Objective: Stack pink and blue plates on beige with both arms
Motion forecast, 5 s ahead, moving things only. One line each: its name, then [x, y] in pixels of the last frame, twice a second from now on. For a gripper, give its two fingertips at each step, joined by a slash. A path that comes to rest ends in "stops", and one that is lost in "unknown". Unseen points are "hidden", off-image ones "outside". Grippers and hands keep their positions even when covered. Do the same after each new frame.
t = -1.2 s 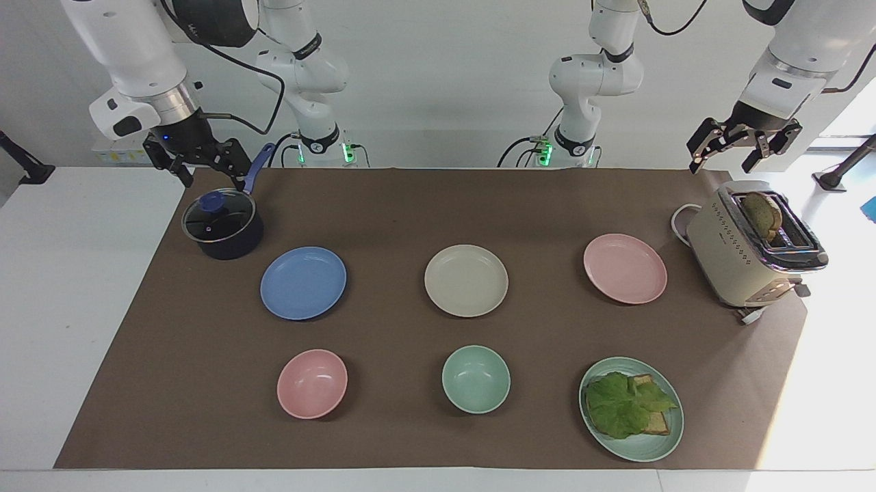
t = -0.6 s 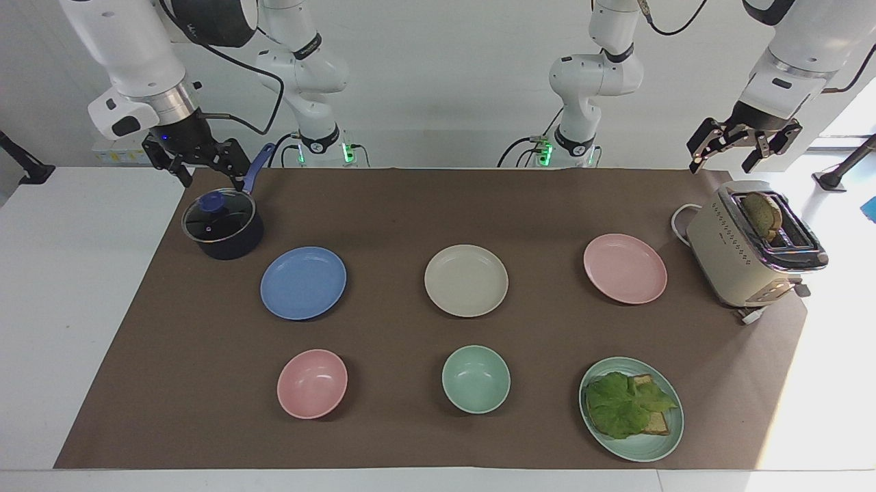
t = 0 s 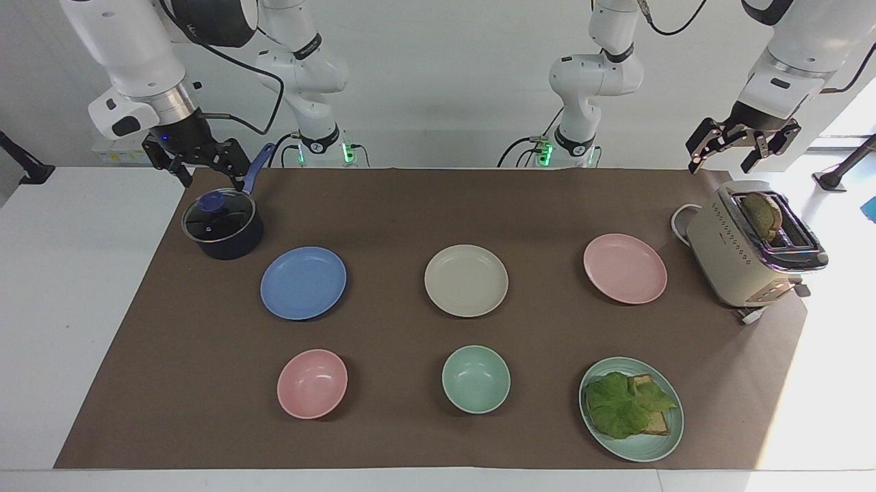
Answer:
pink plate: [624, 268] [624, 268] [624, 268] [624, 268] [624, 268] [624, 268] [623, 267] [589, 257] [528, 259] [467, 275] [467, 277]
robot's left gripper: [694, 169]/[743, 168] [692, 171]/[740, 170] [665, 233]/[703, 229] [647, 255]/[683, 251] [646, 259]/[679, 253] [649, 259]/[664, 254] [655, 251]/[657, 250] [638, 230]/[639, 229] [540, 237]/[541, 236] [502, 255]/[506, 254] [554, 267]/[585, 258]
robot's right gripper: [190, 183]/[238, 187] [190, 183]/[238, 187] [190, 183]/[238, 187] [189, 183]/[238, 187] [187, 185]/[236, 189] [186, 186]/[235, 191] [187, 188]/[236, 192] [188, 198]/[236, 200] [196, 218]/[242, 219] [216, 252]/[257, 250] [227, 274]/[263, 272]

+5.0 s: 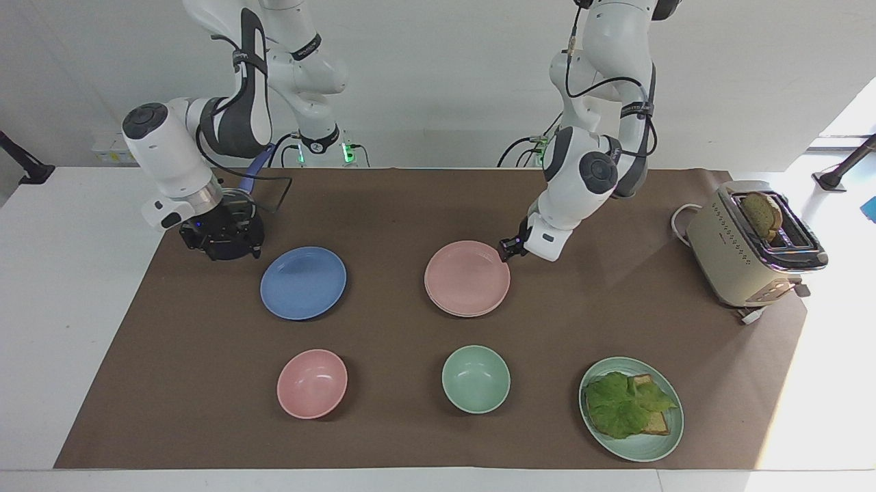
blue plate: [304, 283] [304, 283] [304, 283] [315, 278] [380, 265] [422, 260] [451, 267] [463, 276] stops
robot's left gripper: [552, 267]/[582, 258] [672, 222]/[714, 218] [685, 200]/[728, 196] stops
robot's right gripper: [226, 273]/[263, 272] [241, 283]/[270, 282] [263, 287]/[268, 287] [270, 279]/[272, 279] [352, 264]/[354, 264] [397, 262]/[399, 262] [417, 273]/[419, 273] [412, 272]/[441, 266] [400, 270]/[438, 264] [298, 234]/[341, 236] [211, 192]/[256, 199]

